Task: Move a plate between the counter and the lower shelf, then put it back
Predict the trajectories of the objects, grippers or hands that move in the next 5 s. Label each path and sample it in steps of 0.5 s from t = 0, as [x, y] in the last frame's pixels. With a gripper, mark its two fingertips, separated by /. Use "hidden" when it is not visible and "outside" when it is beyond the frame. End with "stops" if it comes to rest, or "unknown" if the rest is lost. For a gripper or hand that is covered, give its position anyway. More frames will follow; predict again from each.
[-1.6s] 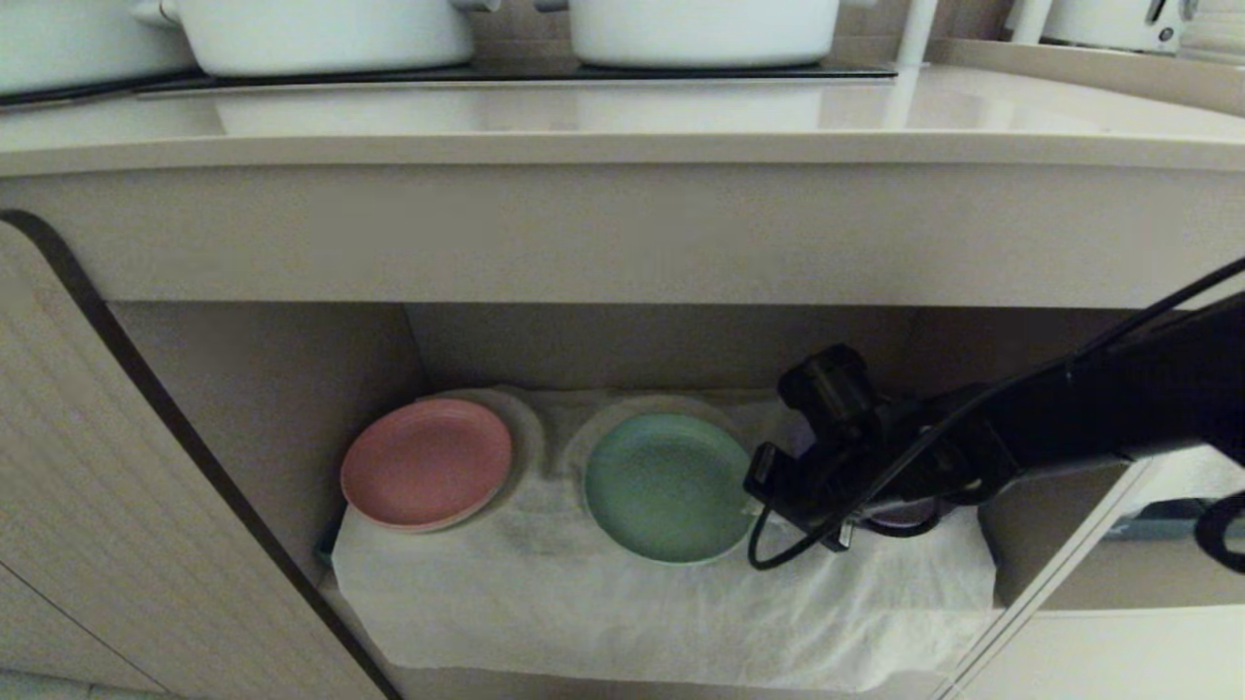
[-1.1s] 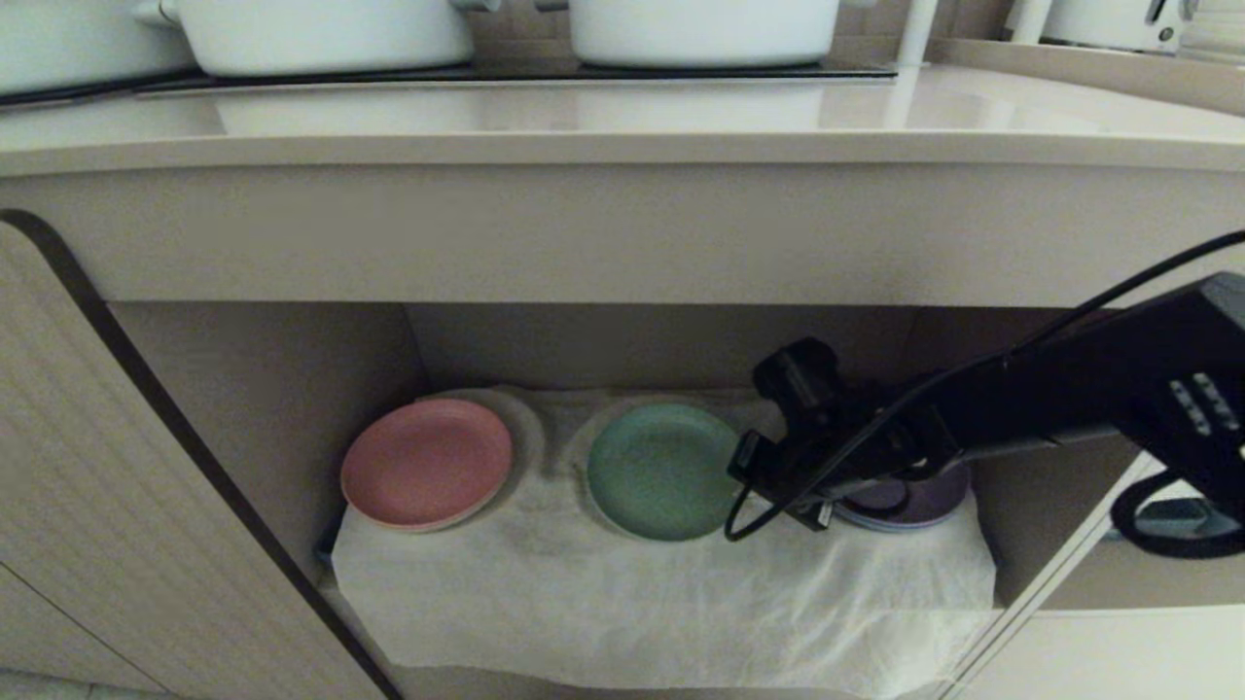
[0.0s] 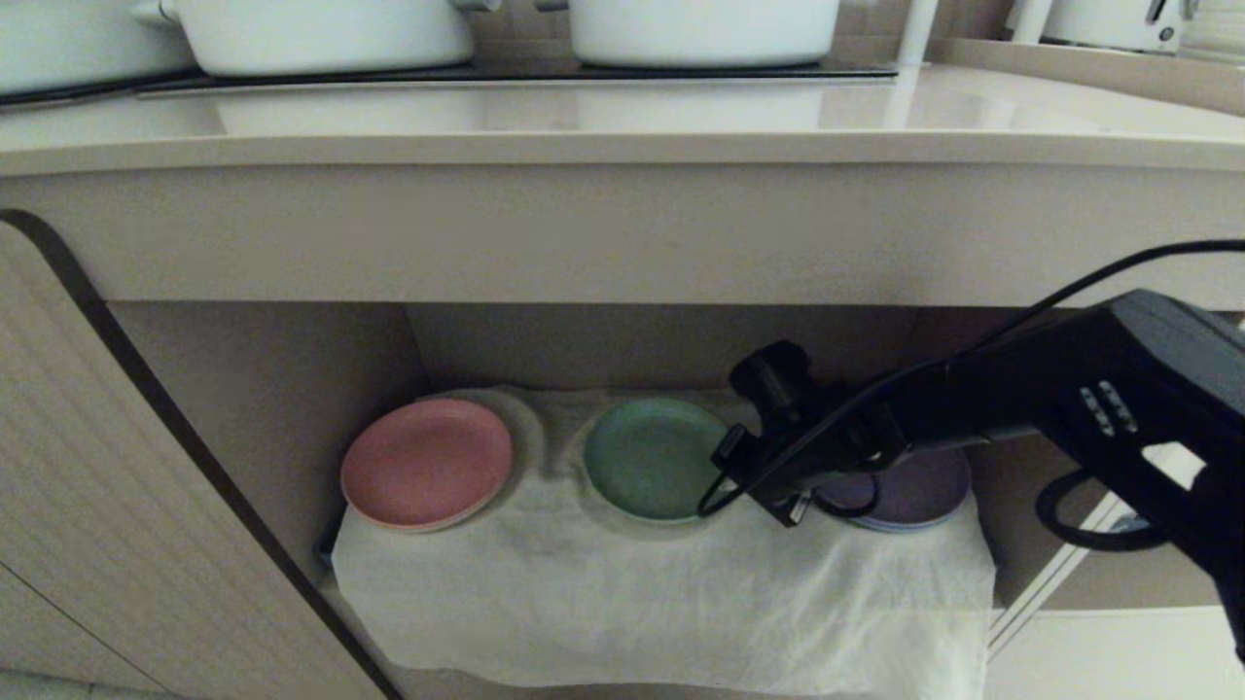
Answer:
robot's right gripper: [725, 489]/[729, 492] [719, 491]/[723, 494] [719, 491]/[723, 494] [721, 485]/[724, 487] [727, 494]/[731, 497] [726, 491]/[730, 494] [710, 479]/[744, 504] [708, 479]/[766, 517] [710, 481]/[780, 524] [719, 492]/[799, 532] [739, 517]/[828, 556]

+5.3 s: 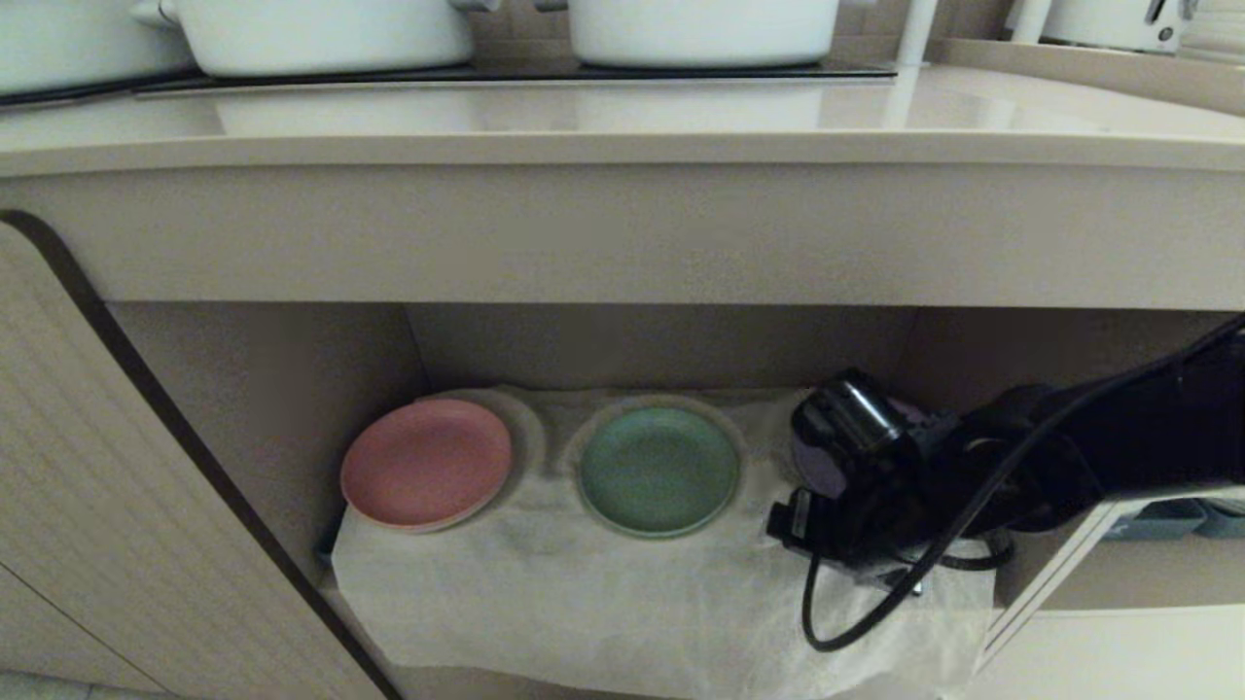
robot's right gripper: [761, 543]/[859, 581] [841, 624]/[900, 637] [992, 658]/[997, 658] [1134, 579]/[1138, 579] [1230, 602]/[1235, 601] outside outside outside stops

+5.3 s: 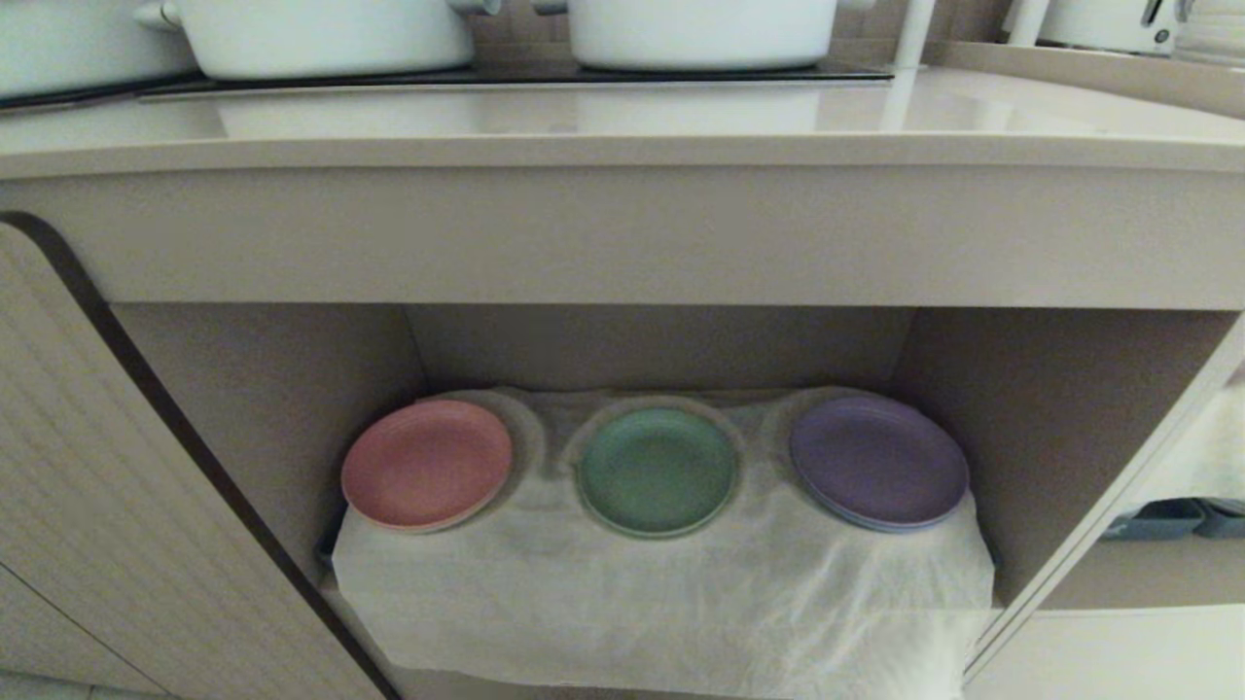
robot's right gripper: outside outside outside outside [1183, 649]/[1185, 645] [1063, 682]/[1064, 678] [954, 662]/[955, 658] [848, 634]/[849, 631] [758, 572]/[760, 571] [702, 549]/[704, 548] [701, 538]/[704, 538]

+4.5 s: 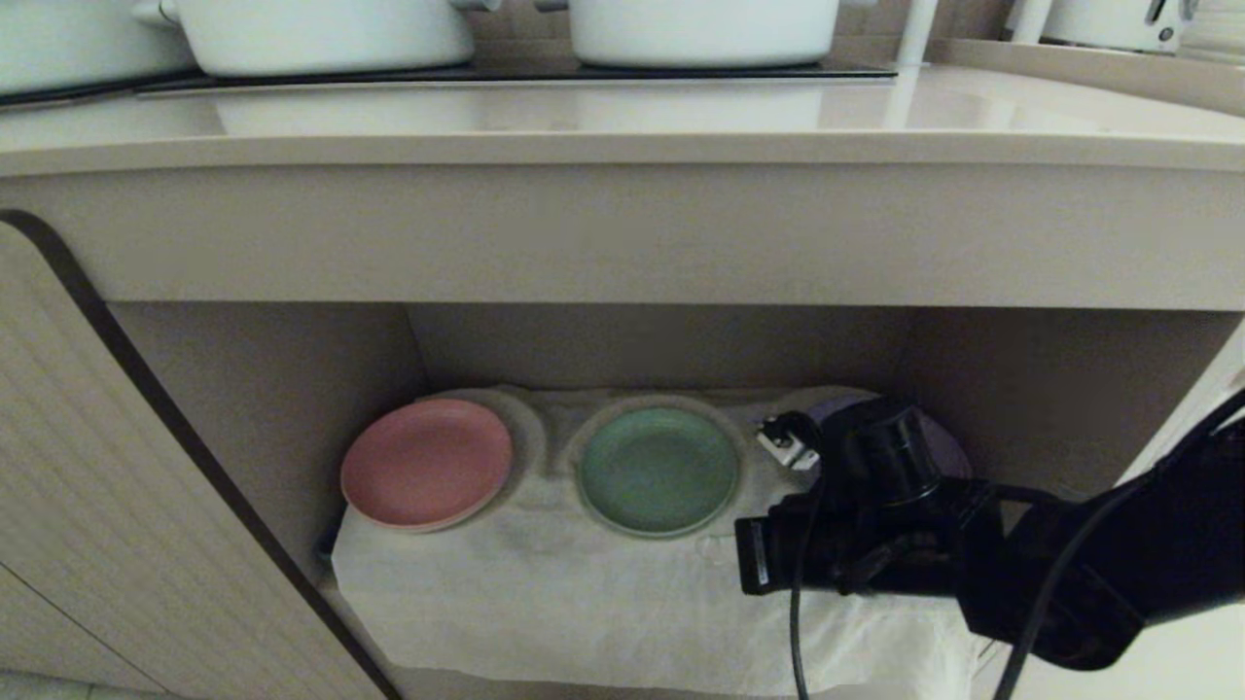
robot's right gripper: [702, 549]/[704, 549] [701, 538]/[704, 539] [704, 534]/[707, 534] [699, 522]/[702, 523] [707, 510]/[710, 511] [707, 500]/[710, 501] [683, 482]/[723, 497] [670, 474]/[732, 498] [658, 455]/[728, 483] [659, 456]/[734, 485] [664, 463]/[741, 489]

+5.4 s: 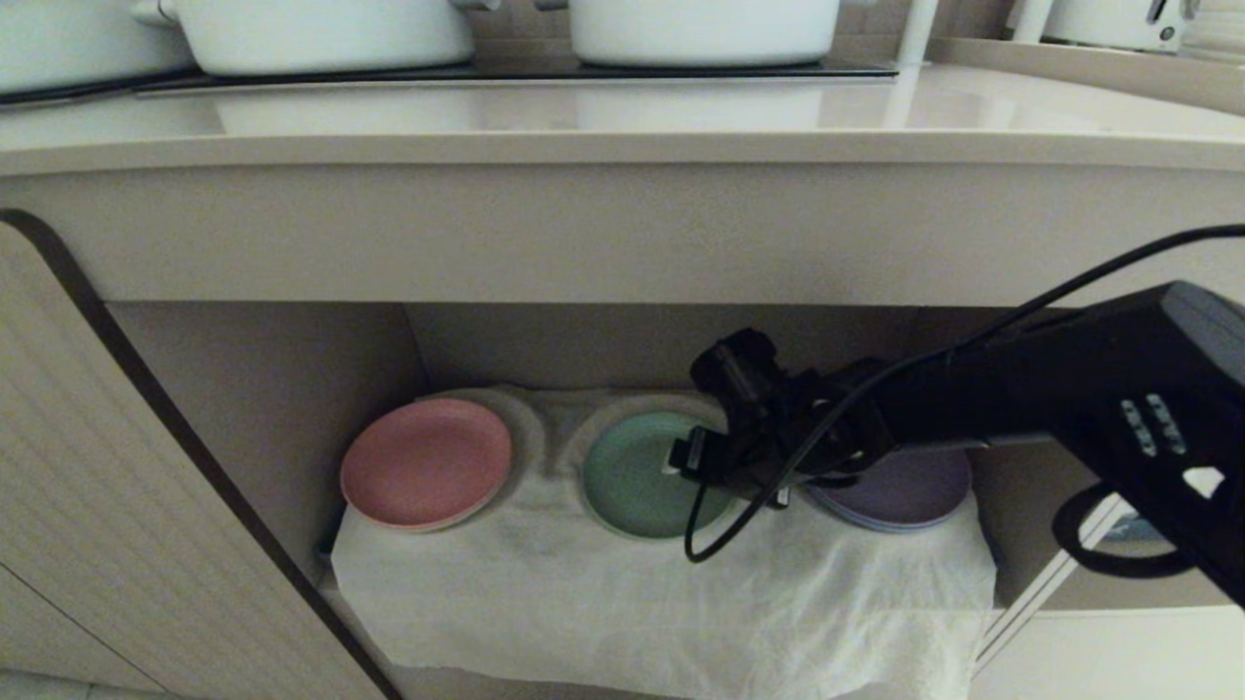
green plate: [661, 473] [661, 473] [659, 473] [657, 473] [657, 473] [657, 473] [655, 473] [651, 475] [647, 480] [645, 487] [651, 503]
robot's right gripper: [667, 467]/[746, 493] [667, 474]/[745, 500] [659, 463]/[735, 492] [659, 468]/[735, 496] [661, 471]/[738, 499] [665, 480]/[742, 506] [674, 488]/[745, 511] [706, 497]/[709, 498] [707, 497]/[709, 498] [719, 507]/[721, 508] [728, 514]/[731, 515]

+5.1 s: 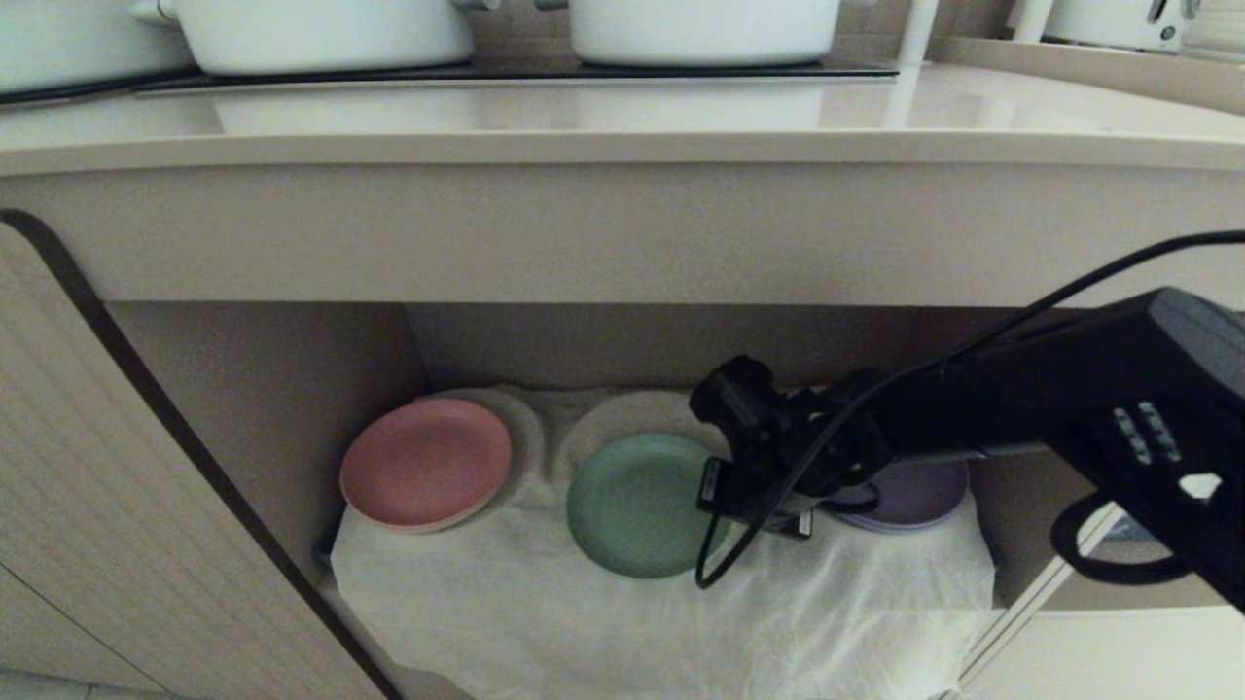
green plate: [652, 506] [675, 523] [698, 541] [733, 559] [790, 578] [851, 604] [915, 643] [964, 696] [980, 698] stops
robot's right gripper: [730, 515]/[733, 516] [747, 526]/[750, 527] [776, 539]/[778, 540] [821, 556]/[824, 557] [884, 575]/[887, 576] [966, 614]/[970, 616] [1037, 665]/[1041, 666] outside outside outside outside

